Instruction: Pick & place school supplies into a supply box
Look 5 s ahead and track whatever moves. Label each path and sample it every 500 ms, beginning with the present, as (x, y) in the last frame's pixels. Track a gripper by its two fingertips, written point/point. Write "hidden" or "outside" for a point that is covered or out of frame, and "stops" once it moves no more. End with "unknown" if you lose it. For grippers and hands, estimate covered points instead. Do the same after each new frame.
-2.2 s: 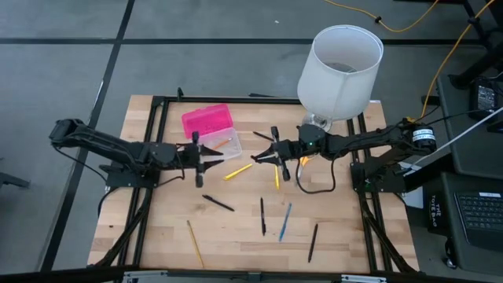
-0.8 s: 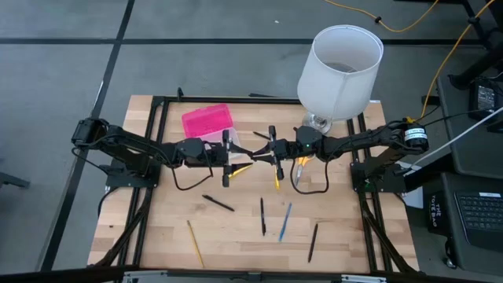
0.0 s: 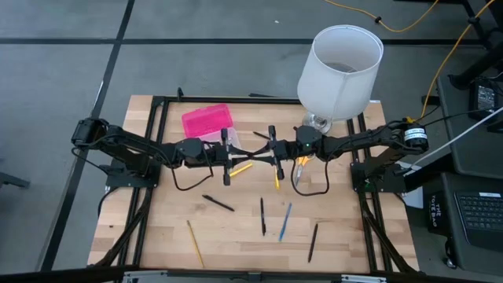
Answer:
black pen: (255, 158) (239, 154) (223, 150) (210, 146) (210, 145) stops
robot's left gripper: (252, 154)/(252, 155) (248, 152)/(248, 153) (229, 148)/(229, 149) (212, 144)/(212, 145) (212, 142)/(213, 143) (215, 142)/(215, 144) (215, 143)/(216, 145) (215, 143)/(216, 145) (220, 146)/(220, 146) (222, 165)/(222, 165) (223, 185)/(223, 186)
robot's right gripper: (251, 159)/(250, 156) (251, 159)/(250, 154) (251, 153)/(251, 149) (251, 150)/(251, 146) (251, 147)/(251, 143) (251, 147)/(251, 143) (251, 147)/(251, 143) (251, 147)/(251, 143) (252, 149)/(252, 145) (253, 159)/(252, 155) (253, 173)/(253, 169)

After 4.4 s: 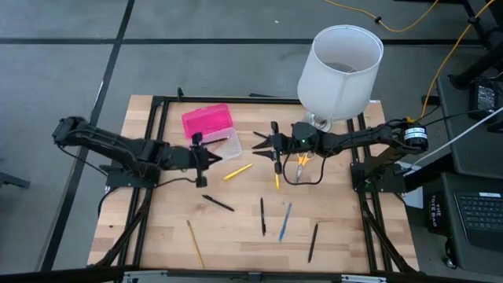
black pen: (218, 203) (218, 203) (218, 203) (218, 203) (218, 203) (218, 203) (218, 201) (216, 194) (214, 186) (214, 173) (216, 157)
robot's left gripper: (222, 159)/(222, 160) (223, 183)/(223, 183) (227, 187)/(227, 191) (226, 191)/(225, 197) (220, 198)/(219, 204) (217, 198)/(216, 204) (213, 200)/(213, 200) (209, 189)/(209, 190) (213, 186)/(213, 186) (217, 176)/(217, 177) (214, 158)/(215, 158)
robot's right gripper: (253, 154)/(252, 150) (253, 173)/(252, 169) (255, 170)/(254, 166) (255, 169)/(254, 165) (255, 169)/(254, 165) (255, 169)/(254, 165) stops

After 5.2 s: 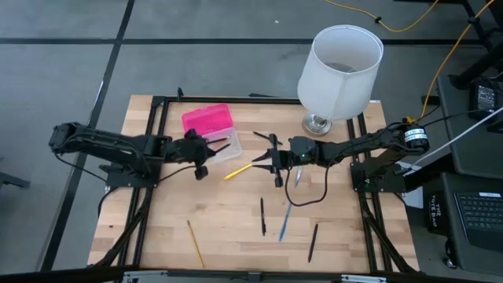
robot's right gripper: (252, 165)/(252, 161) (253, 159)/(252, 155) (253, 153)/(253, 149) (253, 153)/(253, 149) (253, 153)/(253, 149) (253, 153)/(253, 149) (253, 153)/(253, 149) (253, 153)/(253, 149) (253, 153)/(253, 149) (254, 154)/(254, 150) (254, 147)/(255, 143)

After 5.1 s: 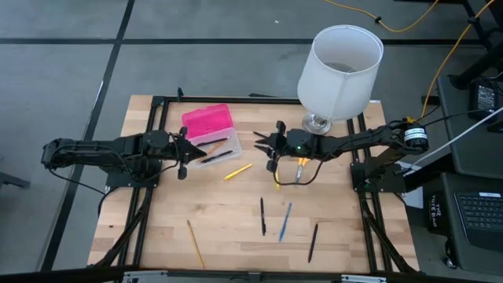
robot's right gripper: (255, 145)/(256, 142) (260, 139)/(262, 136) (260, 137)/(262, 134) (262, 138)/(263, 135) (261, 139)/(265, 133) (264, 142)/(268, 137) (265, 140)/(269, 135) (264, 138)/(268, 133) (265, 139)/(269, 134) (264, 144)/(268, 140) (265, 144)/(268, 140)

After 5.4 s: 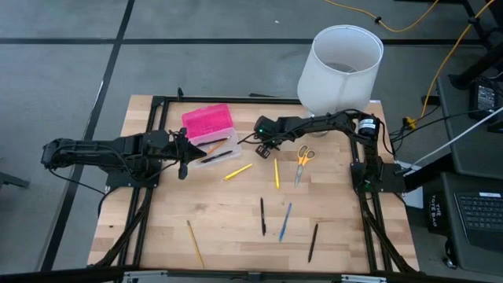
black pen: (267, 143) (269, 144) (260, 146) (254, 146) (255, 146) (256, 147) (251, 149) (241, 150) (231, 151) (226, 152) (225, 151)
robot's left gripper: (206, 154)/(206, 155) (206, 154)/(206, 155) (206, 154)/(206, 155) (206, 154)/(206, 155) (206, 154)/(206, 155) (206, 154)/(206, 155) (206, 154)/(206, 155) (206, 154)/(206, 155) (206, 154)/(206, 155) (209, 148)/(209, 149) (217, 145)/(218, 152)
robot's right gripper: (267, 142)/(267, 142) (267, 144)/(268, 143) (259, 149)/(259, 148) (255, 148)/(256, 147) (259, 145)/(259, 144) (257, 151)/(257, 150) (253, 148)/(253, 147) (245, 148)/(245, 147) (227, 152)/(227, 151) (225, 154)/(225, 153) (221, 151)/(221, 150)

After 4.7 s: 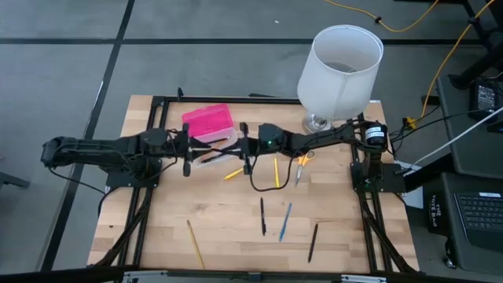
black pen: (226, 152) (225, 151) (225, 151) (225, 151) (212, 143) (212, 144) (211, 145) (213, 147) stops
robot's left gripper: (211, 148)/(212, 151) (220, 145)/(221, 154) (221, 147)/(221, 155) (221, 149)/(221, 150) (216, 140)/(216, 141) (217, 144)/(217, 145) (215, 147)/(216, 148) (213, 149)/(214, 151) (212, 142)/(213, 146) (214, 145)/(215, 148) (216, 165)/(216, 169)
robot's right gripper: (223, 152)/(223, 150) (221, 151)/(221, 150) (221, 151)/(221, 150) (222, 155)/(222, 150) (236, 148)/(237, 143) (239, 147)/(239, 147) (240, 147)/(240, 147) (239, 147)/(240, 147) (240, 147)/(240, 147) (240, 148)/(240, 148) (239, 154)/(239, 153)

